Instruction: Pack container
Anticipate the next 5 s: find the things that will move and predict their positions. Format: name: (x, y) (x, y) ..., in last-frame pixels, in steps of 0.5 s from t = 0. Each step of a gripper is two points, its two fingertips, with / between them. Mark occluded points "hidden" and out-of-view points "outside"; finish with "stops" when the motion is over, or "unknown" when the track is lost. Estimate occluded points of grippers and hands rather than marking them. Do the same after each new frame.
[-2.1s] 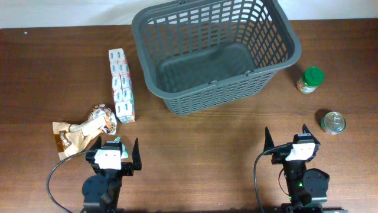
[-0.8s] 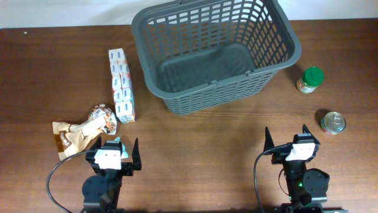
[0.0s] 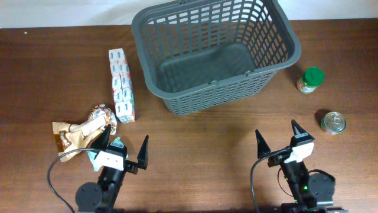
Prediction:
robot's left gripper: (114, 126)/(146, 136) (122, 126)/(153, 140) (133, 129)/(162, 151) (157, 144)/(178, 169) (172, 132)/(191, 157) (179, 110)/(215, 123) (188, 115)/(221, 129) (190, 117)/(223, 131) (190, 117)/(223, 131) (203, 122)/(209, 124) (206, 114)/(206, 114)
robot's right gripper: (259, 130)/(290, 122) (268, 134)/(303, 120) (264, 128)/(295, 115) (276, 71)/(313, 59) (270, 60)/(304, 54) (281, 47)/(319, 42) (254, 43)/(283, 37) (250, 45)/(277, 40) (246, 46)/(272, 43) (248, 46)/(270, 43) (269, 45)/(269, 45)

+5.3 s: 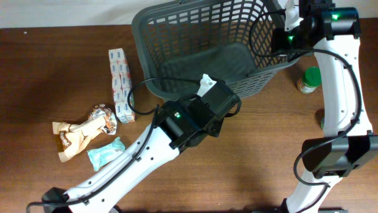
robot's left gripper: (206, 113)/(206, 113) (206, 110)/(206, 110) (194, 100)/(194, 100) (182, 94)/(182, 94) (175, 91)/(175, 91) (173, 90)/(173, 90) (169, 89)/(177, 90) (172, 89)/(172, 89) (172, 89)/(172, 89) (152, 91)/(152, 91) (52, 108)/(52, 108)
robot's right gripper: (274, 50)/(274, 50) (265, 53)/(265, 53) (268, 58)/(268, 58) (269, 60)/(269, 60) (269, 63)/(269, 63) (269, 63)/(269, 63) (268, 63)/(268, 63) (266, 61)/(266, 61) (263, 46)/(263, 46) (289, 33)/(289, 33) outside

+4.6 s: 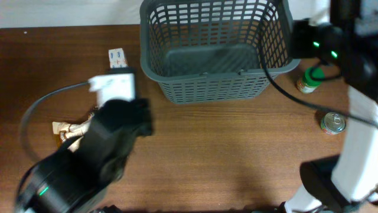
robot's left gripper: (131, 94)/(131, 94) (38, 110)/(38, 110) outside/(37, 98) (32, 111)/(70, 92) (42, 108)/(79, 92) stops
robot's right gripper: (304, 32)/(304, 32) outside outside (367, 74)/outside (355, 84)/outside (342, 99)/(368, 121) (330, 108)/(355, 128) (327, 113)/(354, 130) (328, 108)/(354, 125) (327, 108)/(353, 125) (324, 109)/(349, 125)

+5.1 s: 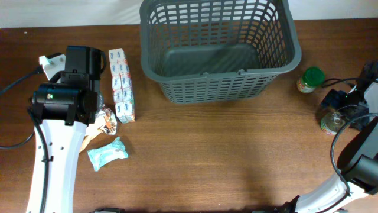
robot's right gripper: (323, 110)/(349, 126) (329, 114)/(354, 132) (327, 113)/(352, 130) (327, 113)/(351, 130) (322, 119)/(346, 136) (319, 117)/(343, 132) (319, 117)/(344, 132) (318, 118)/(342, 134) (317, 120)/(341, 135) (320, 121)/(338, 132) (321, 122)/(337, 132)

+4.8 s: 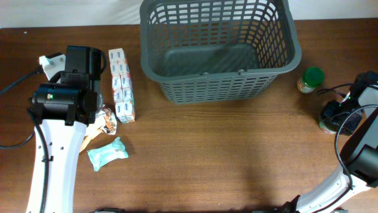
small tin can: (331, 122) (331, 124) (352, 83) (372, 41) hidden hidden hidden (250, 64) (248, 65) (244, 66) (242, 66)
robot's right gripper: (321, 122)/(337, 132) (321, 123)/(337, 133) (347, 94)/(364, 105) (361, 27)/outside outside (220, 16)/(240, 19) (227, 40)/(245, 42) (241, 61)/(258, 63) (236, 60)/(253, 62) (234, 60)/(255, 63) (229, 58)/(255, 61)

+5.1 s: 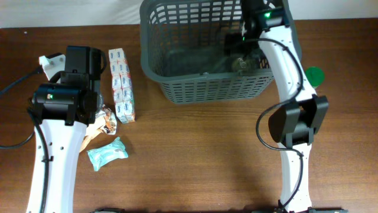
robot's right gripper: (227, 49)/(254, 51) outside/(320, 1) (342, 3)/outside (346, 42)/(373, 64) (317, 62)/(342, 80) (308, 67)/(335, 79) (305, 73)/(331, 83) (298, 72)/(325, 80) (305, 75)/(332, 84) (298, 83)/(325, 92) (296, 88)/(321, 97)

